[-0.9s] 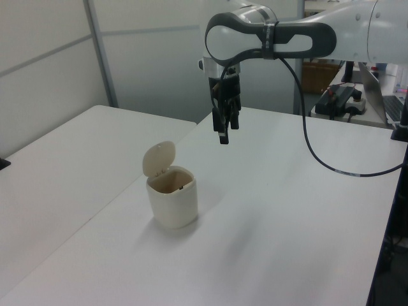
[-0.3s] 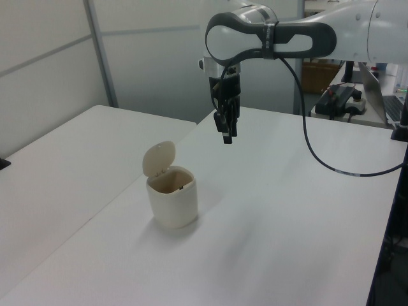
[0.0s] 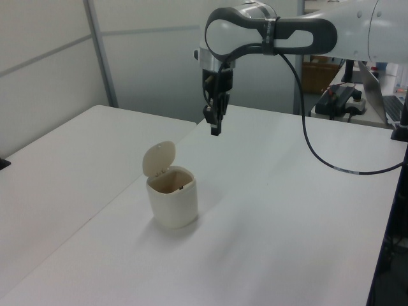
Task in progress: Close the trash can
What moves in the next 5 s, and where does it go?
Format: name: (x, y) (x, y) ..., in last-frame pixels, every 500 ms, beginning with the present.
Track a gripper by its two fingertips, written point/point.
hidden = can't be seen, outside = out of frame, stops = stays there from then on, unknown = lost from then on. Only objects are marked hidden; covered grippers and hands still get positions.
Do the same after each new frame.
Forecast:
cream trash can lid: (159, 159) (159, 159) (159, 159) (162, 162) (167, 172) (170, 177) stops
gripper: (219, 133)/(217, 136) (166, 120)/(166, 120) (144, 136)/(143, 136) (155, 154)/(155, 154) (170, 169)/(170, 170) (179, 178)/(179, 178) (181, 183)/(181, 184) (181, 184)/(181, 184) (186, 170)/(181, 176) (206, 149)/(199, 158) (220, 141)/(208, 158)

